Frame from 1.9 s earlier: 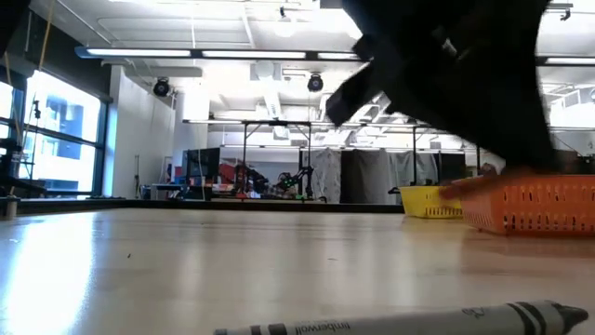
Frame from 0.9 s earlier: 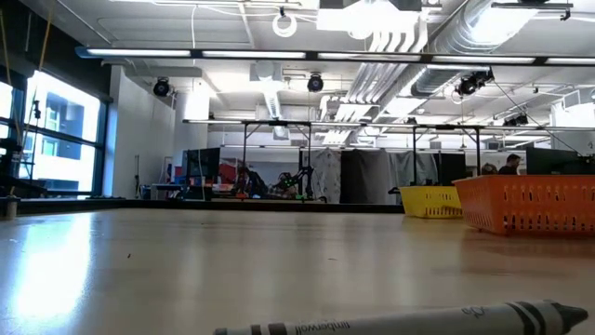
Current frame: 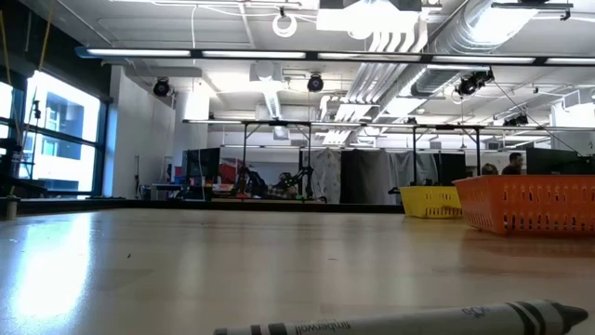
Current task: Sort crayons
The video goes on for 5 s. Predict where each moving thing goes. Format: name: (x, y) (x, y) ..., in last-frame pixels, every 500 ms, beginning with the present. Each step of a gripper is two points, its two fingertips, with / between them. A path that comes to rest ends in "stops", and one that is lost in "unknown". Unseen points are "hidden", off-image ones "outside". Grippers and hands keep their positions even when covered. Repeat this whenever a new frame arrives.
dark blue crayon: hidden hidden hidden hidden hidden hidden hidden (439, 152) (438, 165) hidden hidden
robot's right gripper: outside outside outside outside outside outside (439, 56)/(439, 56) (436, 144)/(436, 144) (433, 159)/(433, 159) (446, 167)/(446, 167) (448, 194)/(448, 194)

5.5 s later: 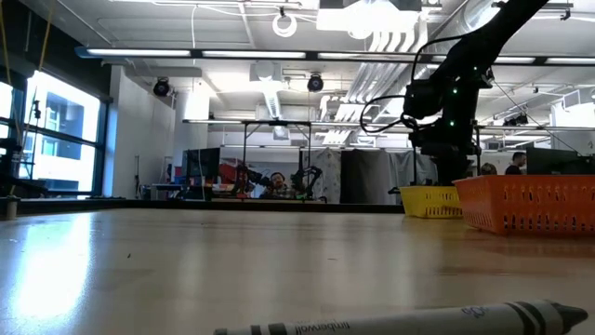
gray timberwolf crayon: (402, 328) (402, 328) (402, 328) (402, 328) (402, 328) (402, 328) (402, 328) (402, 328) (403, 327) (390, 321) (391, 312)
robot's left gripper: outside outside outside outside outside (372, 70)/outside (344, 248)/(399, 248) (329, 326)/outside outside outside outside
robot's right gripper: (446, 194)/(449, 194) (443, 182)/(448, 181) (423, 167)/(423, 170) (451, 106)/(447, 115) (557, 0)/(534, 28) outside outside outside outside outside outside

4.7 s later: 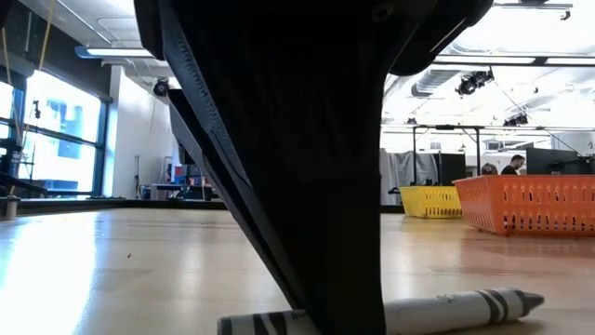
gray timberwolf crayon: (381, 317) (398, 309) (415, 301) hidden hidden hidden hidden hidden hidden hidden hidden
robot's left gripper: outside outside (394, 317)/(394, 317) (507, 141)/(507, 141) outside outside outside outside outside outside outside

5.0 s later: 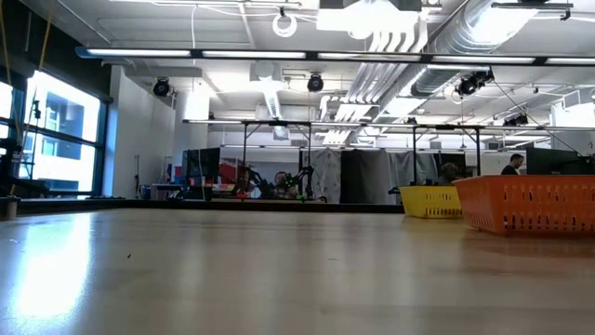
robot's right gripper: outside outside outside outside outside outside outside outside outside (308, 71)/(309, 76) (350, 78)/(350, 83)

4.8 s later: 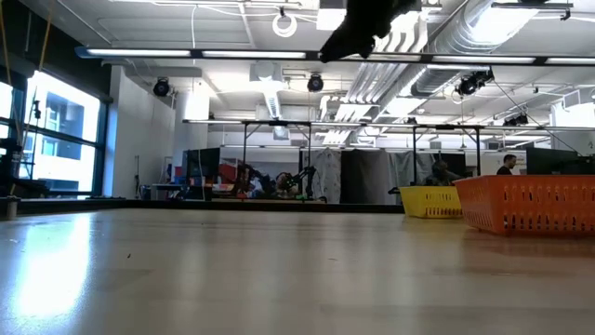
robot's right gripper: (319, 57)/(319, 62) (392, 61)/(390, 68) (432, 72)/(429, 78) (438, 89)/(435, 95) (438, 104)/(436, 110) (439, 114)/(438, 119) (440, 135)/(442, 138) (441, 136)/(442, 140) (442, 118)/(444, 123) (451, 82)/(451, 88) (455, 74)/(455, 80)

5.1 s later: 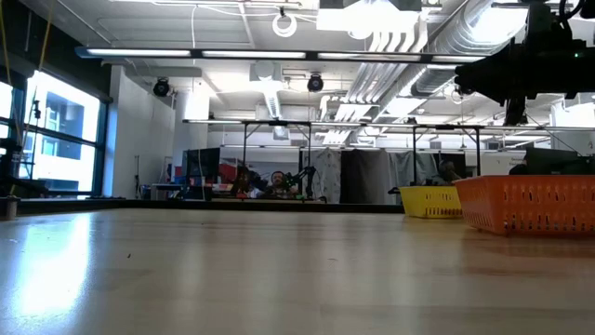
robot's left gripper: outside outside (404, 16)/(412, 8) (248, 52)/(247, 47) (191, 77)/(192, 72) (165, 92)/(163, 89) (153, 90)/(148, 87) (149, 83)/(143, 79) (148, 79)/(143, 74) stops

